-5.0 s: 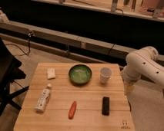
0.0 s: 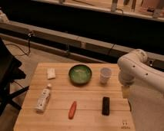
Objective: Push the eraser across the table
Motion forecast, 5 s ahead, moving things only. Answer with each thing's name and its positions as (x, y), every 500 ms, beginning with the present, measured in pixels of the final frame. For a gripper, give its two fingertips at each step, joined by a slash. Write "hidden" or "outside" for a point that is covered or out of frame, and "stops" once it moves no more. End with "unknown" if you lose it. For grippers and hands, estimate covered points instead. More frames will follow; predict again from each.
robot's right gripper: (125, 97)/(120, 79) (125, 98)/(120, 80) (124, 99)/(119, 81) (124, 99)/(119, 82) (123, 100)/(118, 83) (122, 101)/(117, 84) (122, 102)/(116, 85) (121, 101)/(116, 87) (120, 99)/(117, 90) (117, 96)/(117, 95) (116, 98)/(116, 96)

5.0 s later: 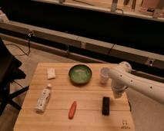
black eraser: (106, 106) (105, 106) (105, 106) (104, 106) (104, 107) (103, 107) (102, 107) (102, 107) (101, 107) stops
robot's right gripper: (116, 98)/(116, 96) (115, 99)/(115, 98) (114, 100)/(114, 99) (114, 101)/(113, 99) (112, 101)/(112, 100) (111, 101)/(110, 100) (110, 102)/(109, 101) (108, 102)/(107, 101) (106, 102)/(105, 101) (104, 100)/(103, 99) (103, 99)/(102, 98)

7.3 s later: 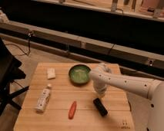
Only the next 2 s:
black eraser: (100, 107) (100, 107) (100, 107) (99, 110) (98, 114)
robot's right gripper: (100, 98)/(100, 97) (102, 99)/(101, 98) (103, 102)/(103, 101) (102, 106)/(101, 105) (101, 109)/(100, 108)

